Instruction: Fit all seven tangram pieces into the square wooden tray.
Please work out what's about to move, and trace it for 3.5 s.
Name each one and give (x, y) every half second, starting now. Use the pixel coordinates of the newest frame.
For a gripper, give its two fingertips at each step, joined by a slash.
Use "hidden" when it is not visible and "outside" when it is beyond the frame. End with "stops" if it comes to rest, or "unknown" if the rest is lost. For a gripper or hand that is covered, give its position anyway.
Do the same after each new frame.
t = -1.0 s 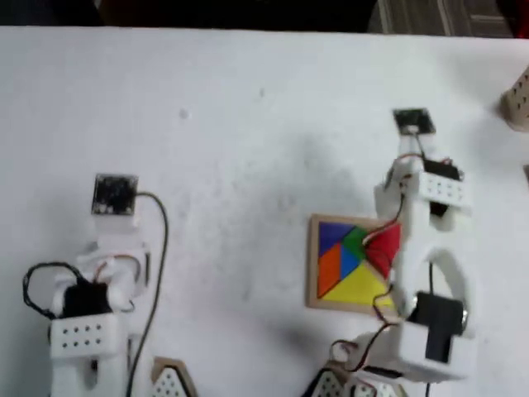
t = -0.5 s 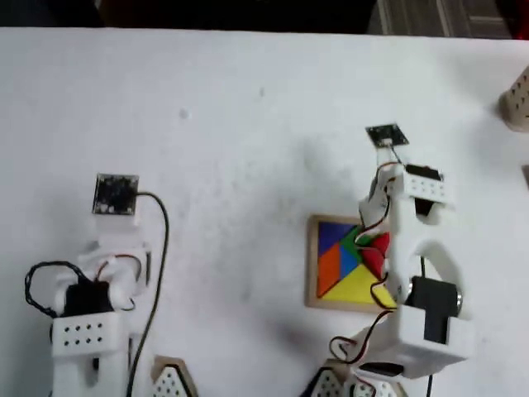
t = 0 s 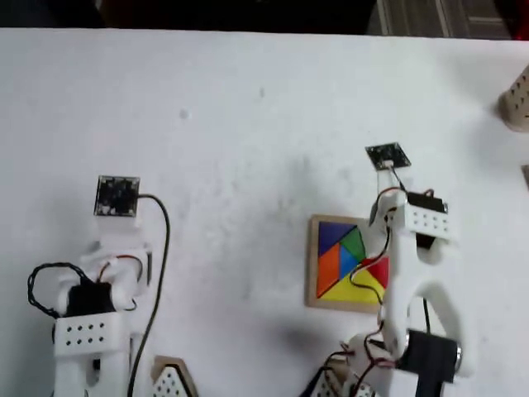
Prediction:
left gripper: (138, 267)/(126, 267) (138, 267)/(126, 267) (144, 273)/(132, 271) (149, 280)/(137, 278) (150, 283)/(137, 282) (148, 283)/(136, 281) stops
right gripper: (397, 254)/(378, 256) (400, 272)/(384, 275) (381, 288)/(368, 290) (368, 293)/(356, 295) stops

